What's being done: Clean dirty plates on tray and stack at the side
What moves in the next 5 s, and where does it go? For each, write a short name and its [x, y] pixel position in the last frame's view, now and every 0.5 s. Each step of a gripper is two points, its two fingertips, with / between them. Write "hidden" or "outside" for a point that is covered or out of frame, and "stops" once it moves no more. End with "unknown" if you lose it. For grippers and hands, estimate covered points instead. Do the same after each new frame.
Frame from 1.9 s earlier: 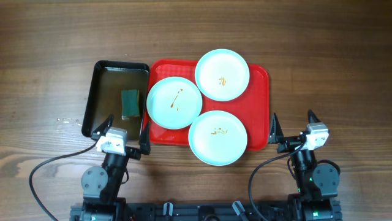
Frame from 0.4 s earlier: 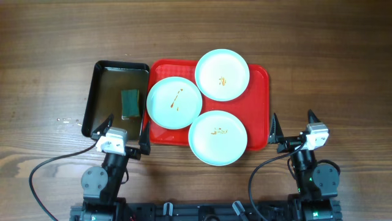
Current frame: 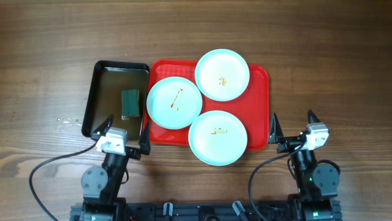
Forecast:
green and yellow sponge: [130, 103] [130, 103] [130, 103] [130, 103] [130, 103] [130, 104] [130, 106] [136, 97] [171, 100] [215, 115] [204, 119]
pale blue plate with orange squiggle: [217, 138] [217, 138] [217, 138] [217, 138] [217, 138] [217, 138] [217, 138] [217, 138] [210, 128] stops
pale blue plate with red streak: [175, 103] [175, 103] [175, 103] [175, 103] [175, 103] [175, 103] [175, 103] [175, 103] [176, 88] stops
robot's left gripper: [113, 115]/[146, 121] [113, 117]/[145, 121] [112, 95]/[144, 95] [114, 95]/[145, 92] [116, 102]/[137, 97] [123, 106]/[138, 102] [132, 107]/[132, 107] [131, 100]/[131, 100] [152, 100]/[152, 100] [223, 120]/[223, 120] [204, 122]/[204, 122]
robot's right gripper: [274, 114]/[308, 111] [270, 114]/[301, 111] [264, 105]/[294, 106] [241, 114]/[260, 116] [242, 120]/[257, 122] [242, 120]/[257, 122] [242, 121]/[257, 123] [242, 130]/[251, 131] [235, 132]/[235, 132] stops

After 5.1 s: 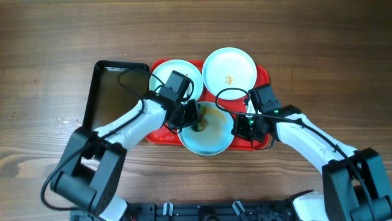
green and yellow sponge: [198, 119] [166, 115] [134, 112] [128, 111] [127, 108] [128, 108] stops
pale blue plate with orange squiggle: [206, 128] [206, 128] [206, 128] [206, 128] [206, 128] [206, 128] [206, 126] [209, 128] [220, 116] [242, 90] [219, 74]
robot's left gripper: [197, 120]/[197, 120] [129, 96]/[129, 96] [114, 104]/[142, 101] [130, 105]/[130, 105] [129, 113]/[131, 113] [114, 98]/[141, 94] [118, 101]/[140, 98] [116, 119]/[144, 112] stops
robot's right gripper: [233, 132]/[233, 132] [233, 133]/[234, 133] [234, 133]/[234, 133] [234, 134]/[234, 134] [234, 134]/[234, 134] [234, 134]/[234, 135] [233, 131]/[233, 131] [234, 130]/[239, 132] [248, 113]/[248, 113] [272, 94]/[273, 95] [241, 72]/[241, 72]

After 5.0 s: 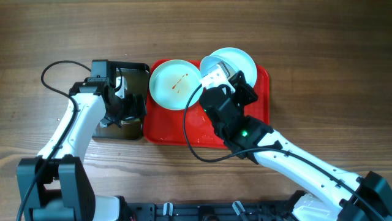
green and yellow sponge: [130, 110] [130, 110] [130, 110] [130, 110] [130, 110] [130, 110] [129, 110] [128, 111] [127, 112] [125, 107] [121, 91]
pale blue plate with orange squiggle: [219, 74] [241, 90] [301, 88] [303, 93] [304, 98] stops
pale blue plate with orange spot: [230, 73] [230, 73] [229, 75] [227, 80] [225, 84] [231, 110] [233, 115] stops
robot's left gripper: [117, 119]/[145, 112] [117, 119]/[145, 112] [117, 119]/[145, 112] [117, 119]/[145, 112] [117, 119]/[145, 112] [119, 103]/[146, 97] [122, 109]/[144, 104] [110, 104]/[138, 98] [119, 115]/[133, 112] [138, 113]/[138, 113] [132, 101]/[132, 101]
robot's right gripper: [241, 72]/[241, 72] [268, 85]/[268, 85] [331, 113]/[331, 113] [261, 88]/[270, 91] [247, 96]/[247, 96] [258, 128]/[258, 128] stops

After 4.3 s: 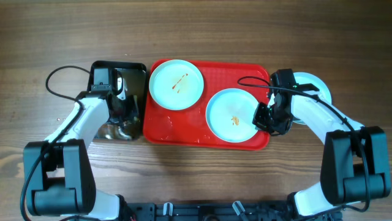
green and yellow sponge: [127, 113] [123, 97] [119, 81] [116, 69] [122, 76] [160, 97] [224, 102] [222, 109] [191, 105] [138, 100] [129, 107]
robot's left gripper: [132, 113]/[132, 113] [138, 113]/[138, 113] [122, 94]/[122, 94] [115, 78]/[115, 78] [121, 91]/[121, 91] [155, 98]/[155, 98] [232, 111]/[232, 111] [239, 128]/[239, 128] [210, 108]/[210, 108] [128, 103]/[128, 103] [107, 102]/[135, 96]

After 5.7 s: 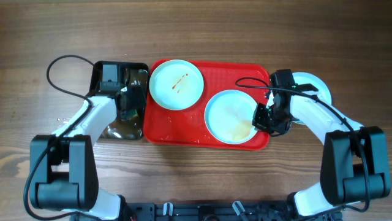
pale blue plate with orange spot: [232, 117] [232, 117] [234, 113] [244, 98] [256, 90] [269, 81] [294, 93] [301, 96] stops
pale blue plate with red streak: [176, 85] [176, 85] [176, 85] [177, 85] [179, 85] [179, 85] [179, 85] [179, 85] [179, 85] [184, 100] [187, 107]
robot's left gripper: [113, 104]/[139, 98] [127, 109]/[130, 108] [129, 96]/[129, 96] [120, 109]/[144, 105] [118, 109]/[145, 104] [118, 109]/[145, 104] [118, 109]/[145, 104] [118, 109]/[145, 104] [118, 109]/[145, 104] [119, 109]/[146, 104] [133, 110]/[139, 109]
robot's right gripper: [257, 129]/[257, 129] [257, 129]/[257, 129] [257, 128]/[257, 128] [281, 99]/[282, 99] [278, 83]/[278, 83] [297, 78]/[297, 78] [319, 100]/[327, 107] [239, 68]/[254, 69] [199, 93]/[209, 96] [213, 115]/[213, 115] [213, 115]/[213, 115]

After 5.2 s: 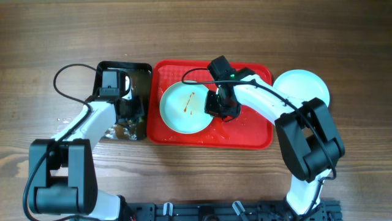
green and yellow sponge: [133, 112] [133, 93] [126, 70] [131, 69] [154, 81] [176, 94] [195, 102] [173, 98] [150, 97] [137, 104] [129, 109]
robot's left gripper: [136, 110]/[136, 110] [133, 100]/[133, 100] [122, 68]/[122, 68] [121, 67]/[122, 67] [129, 92]/[129, 92] [175, 93]/[176, 93] [202, 101]/[202, 101] [175, 93]/[175, 93] [128, 100]/[128, 100] [112, 99]/[137, 93] [127, 96]/[128, 96]

